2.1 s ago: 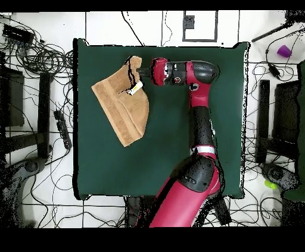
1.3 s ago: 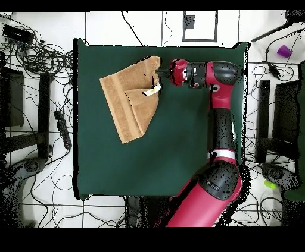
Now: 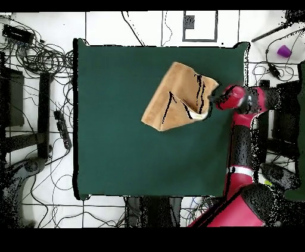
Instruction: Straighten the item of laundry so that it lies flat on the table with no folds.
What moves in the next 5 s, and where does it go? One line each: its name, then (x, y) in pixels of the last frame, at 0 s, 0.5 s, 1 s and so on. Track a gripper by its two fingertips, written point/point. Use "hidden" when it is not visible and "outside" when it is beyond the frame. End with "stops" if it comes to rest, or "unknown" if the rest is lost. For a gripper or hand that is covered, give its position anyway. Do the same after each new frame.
tan towel: (179, 97) (192, 107) stops
gripper: (209, 97)/(209, 97) (227, 111)/(227, 111) (226, 111)/(226, 111) (212, 104)/(212, 104) (185, 77)/(185, 77) (165, 84)/(165, 84) (184, 97)/(184, 97) (216, 103)/(216, 103) (216, 99)/(216, 99) (199, 90)/(199, 90) (200, 97)/(200, 97)

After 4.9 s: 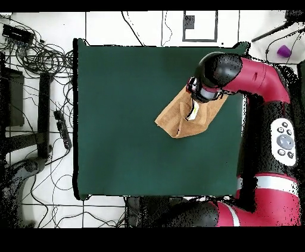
tan towel: (192, 107) (192, 107) (192, 107) (192, 107) (192, 107) (192, 107) (192, 107) (191, 107) (190, 107) (186, 107) (187, 107)
gripper: (200, 96)/(200, 96) (200, 102)/(200, 102) (199, 106)/(199, 106) (200, 109)/(200, 109) (201, 110)/(201, 110) (195, 108)/(204, 112) (195, 109)/(204, 112) (188, 107)/(197, 111) (179, 105)/(188, 108) (172, 100)/(181, 103) (177, 102)/(186, 105)

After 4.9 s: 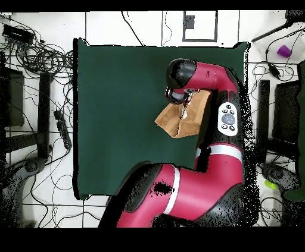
tan towel: (186, 107) (191, 107) stops
gripper: (175, 102)/(184, 104) (197, 101)/(207, 105) (217, 98)/(226, 102) (209, 96)/(217, 100) (206, 93)/(215, 97) (206, 85)/(214, 90) (193, 78)/(202, 83) (185, 78)/(194, 83) (192, 90)/(201, 94) (200, 98)/(209, 103) (196, 100)/(204, 104)

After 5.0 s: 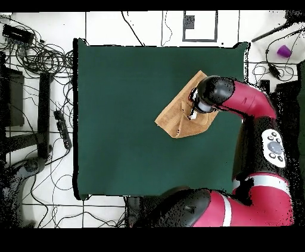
gripper: (196, 100)/(204, 104) (188, 99)/(196, 103) (187, 95)/(195, 99) (190, 97)/(199, 101) (193, 98)/(201, 102) (192, 98)/(200, 102) (186, 99)/(194, 103) (184, 100)/(192, 104) (184, 100)/(192, 104) (189, 102)/(189, 102) (189, 103)/(189, 103)

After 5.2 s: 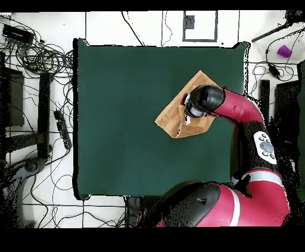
tan towel: (192, 107) (193, 110) (195, 115) stops
gripper: (192, 107)/(192, 107) (209, 129)/(209, 129) (242, 151)/(242, 151) (260, 153)/(260, 153) (247, 135)/(247, 135) (233, 110)/(233, 110) (222, 103)/(222, 103) (218, 103)/(218, 103) (220, 108)/(220, 108) (242, 121)/(242, 121) (241, 114)/(241, 114)

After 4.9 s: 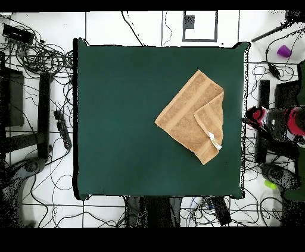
tan towel: (194, 116) (194, 116) (194, 116) (194, 116) (195, 117) (196, 117) (200, 119) (206, 120) stops
gripper: (246, 119)/(246, 119) (226, 100)/(226, 100) (204, 95)/(204, 95) (198, 101)/(198, 101) (201, 108)/(201, 108) (202, 109)/(202, 109) (215, 119)/(215, 119) (252, 147)/(252, 147) (283, 172)/(283, 172) (295, 173)/(295, 173) (290, 161)/(290, 161)

